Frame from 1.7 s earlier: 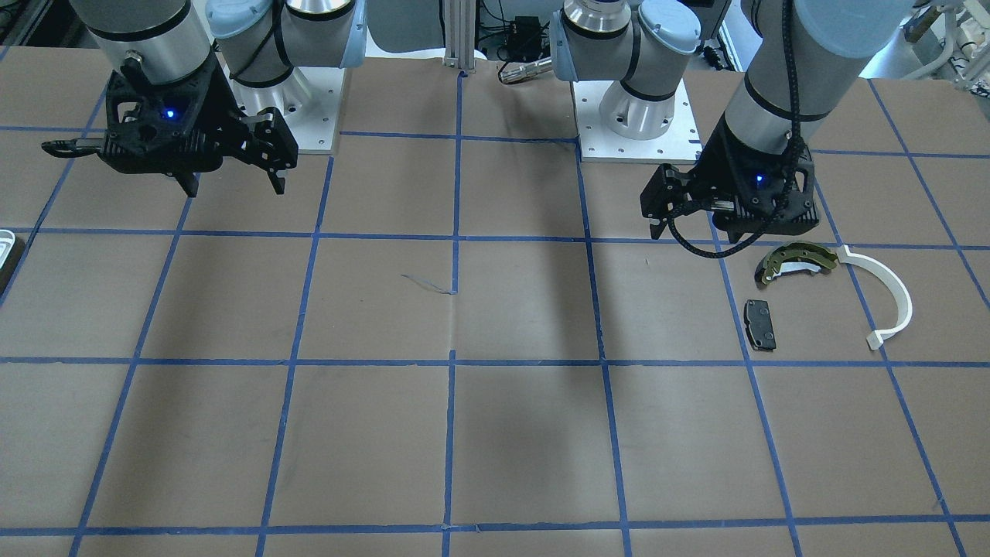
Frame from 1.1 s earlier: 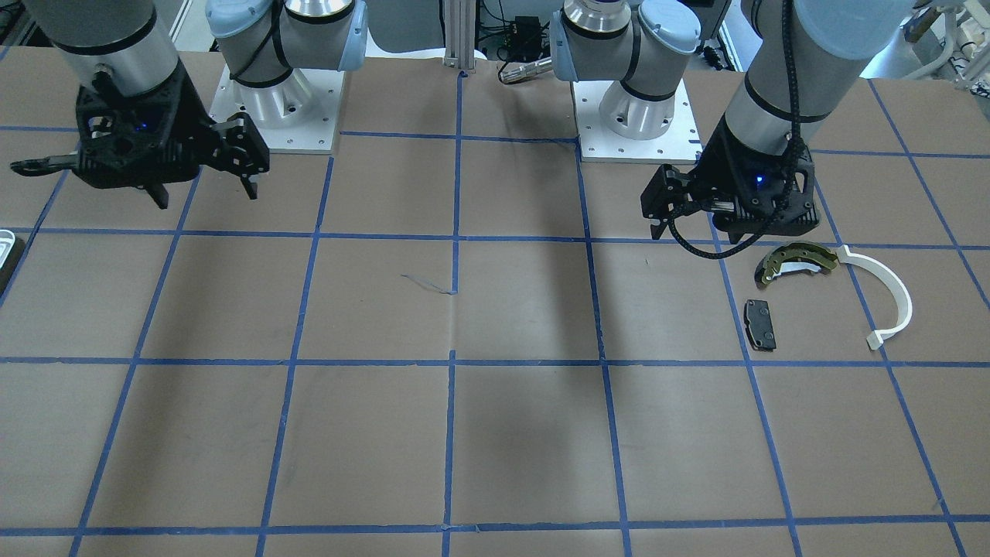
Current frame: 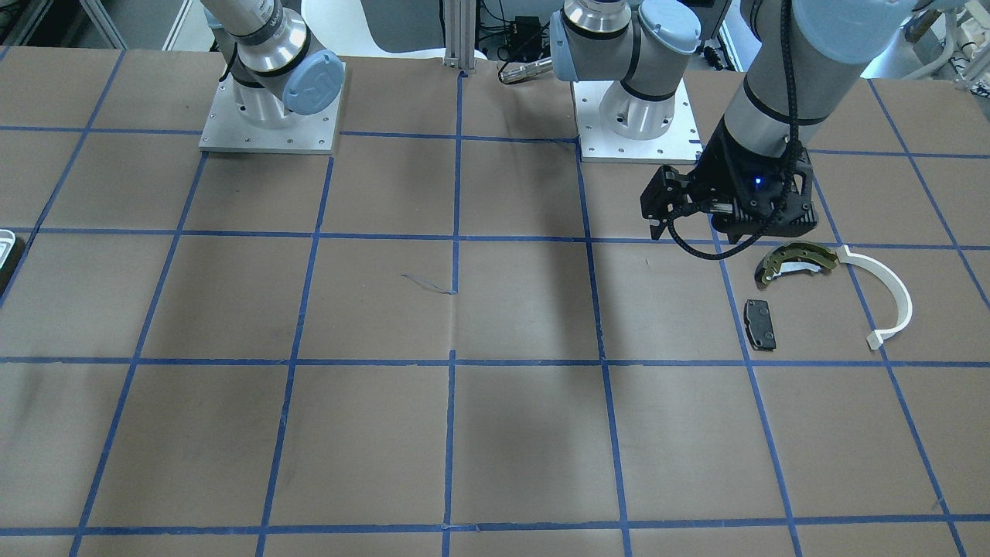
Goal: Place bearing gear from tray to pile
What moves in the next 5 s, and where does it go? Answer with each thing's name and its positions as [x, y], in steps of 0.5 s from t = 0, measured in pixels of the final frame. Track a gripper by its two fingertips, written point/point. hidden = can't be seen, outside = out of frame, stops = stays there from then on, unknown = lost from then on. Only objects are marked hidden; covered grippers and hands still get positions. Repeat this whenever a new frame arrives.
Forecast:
robot's right gripper: outside outside outside outside outside outside outside outside outside [29, 339]/[9, 339] [278, 335]/[260, 338]

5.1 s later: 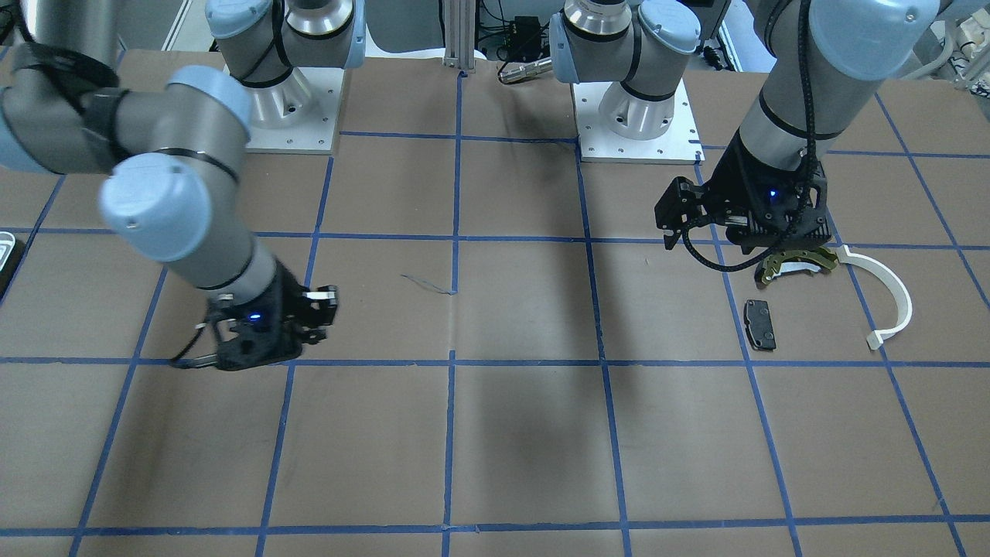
robot's left gripper: [737, 250]/[667, 245] [732, 258]/[664, 254] [729, 266]/[662, 262] [725, 274]/[659, 270] [655, 305]/[592, 302] [579, 328]/[520, 323] [549, 330]/[497, 324] [542, 329]/[500, 324] [536, 328]/[500, 324] [531, 326]/[499, 322] [522, 324]/[508, 322]
robot's right gripper: [322, 331]/[305, 334] [493, 316]/[479, 318] [528, 315]/[504, 317] [423, 322]/[360, 322] [191, 336]/[123, 332] [31, 320]/outside outside outside outside outside outside

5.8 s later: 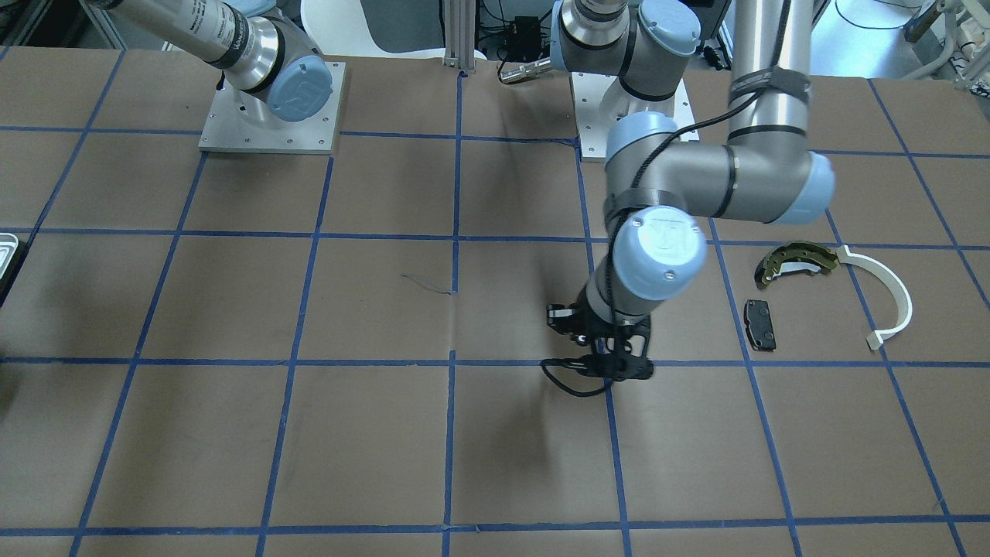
robot's left gripper: [587, 334]/[572, 334] [740, 331]/[724, 329] [831, 323]/[817, 321] [827, 328]/[813, 326] [818, 320]/[805, 318] [819, 317]/[803, 315] [845, 330]/[800, 322] [826, 354]/[766, 345] [701, 355]/[641, 354] [587, 332]/[530, 334] [546, 315]/[493, 317]
robot's right gripper: outside outside outside [137, 350]/[119, 352] [347, 322]/[330, 323] [473, 301]/[458, 301] [509, 300]/[491, 300] [473, 316]/[417, 315] [333, 260]/[262, 255] [297, 190]/[217, 188] [280, 200]/[198, 201]

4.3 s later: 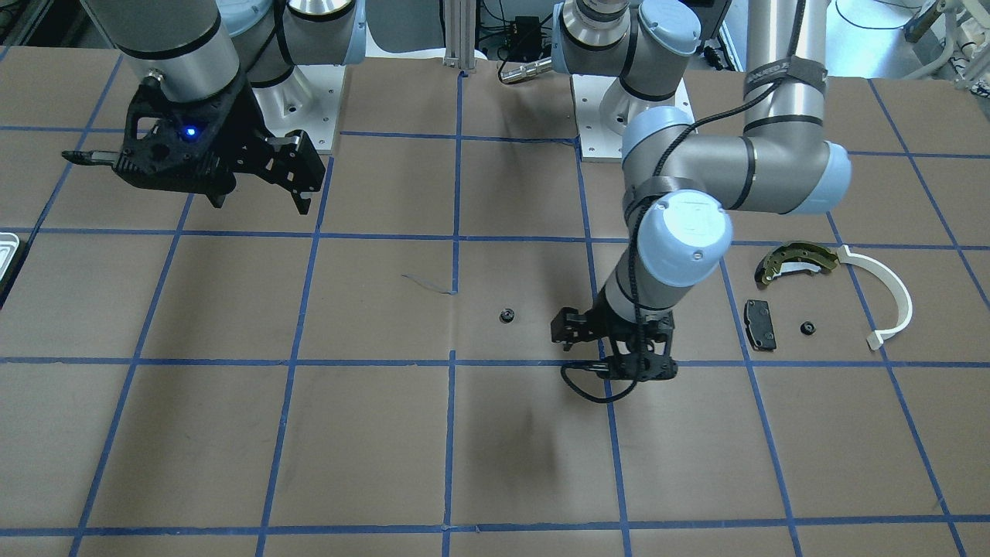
robot's left gripper: [628, 345]/[569, 345] [558, 320]/[504, 322] [541, 312]/[490, 313] [530, 311]/[489, 311] [521, 312]/[496, 312] [517, 312]/[501, 313] [536, 326]/[523, 326] [672, 350]/[658, 352] [826, 338]/[811, 338] [852, 325]/[839, 324] [838, 320]/[826, 319]
robot's right gripper: [304, 209]/[227, 203] [295, 187]/[213, 189] [259, 210]/[176, 208] [249, 209]/[165, 205] [254, 214]/[171, 212] stops

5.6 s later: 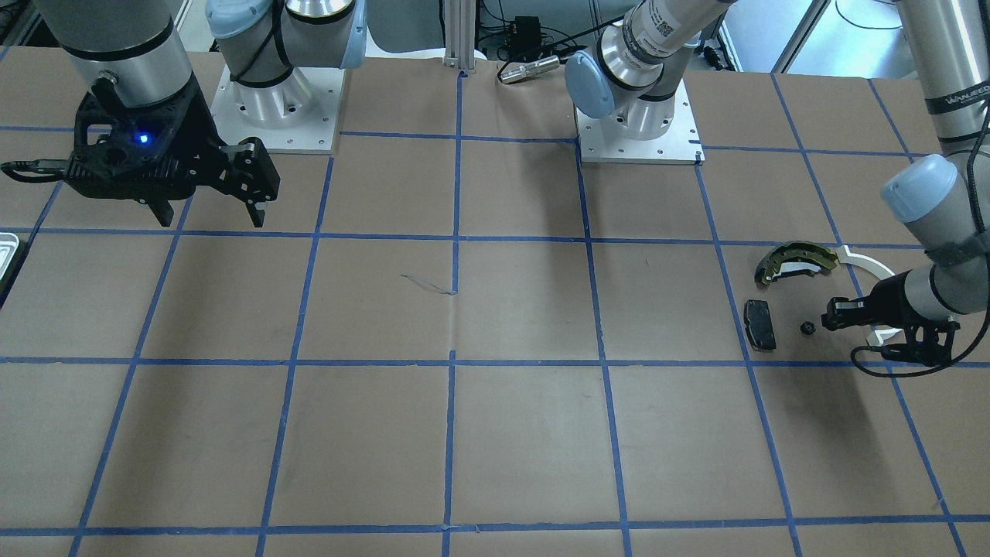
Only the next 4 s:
robot's left gripper: [834, 323]/[822, 322] [833, 323]/[820, 322] [865, 322]/[818, 319] [873, 327]/[821, 327] [842, 309]/[777, 306] [758, 261]/[687, 254] [731, 220]/[662, 213] [733, 197]/[663, 191] [729, 198]/[660, 192]

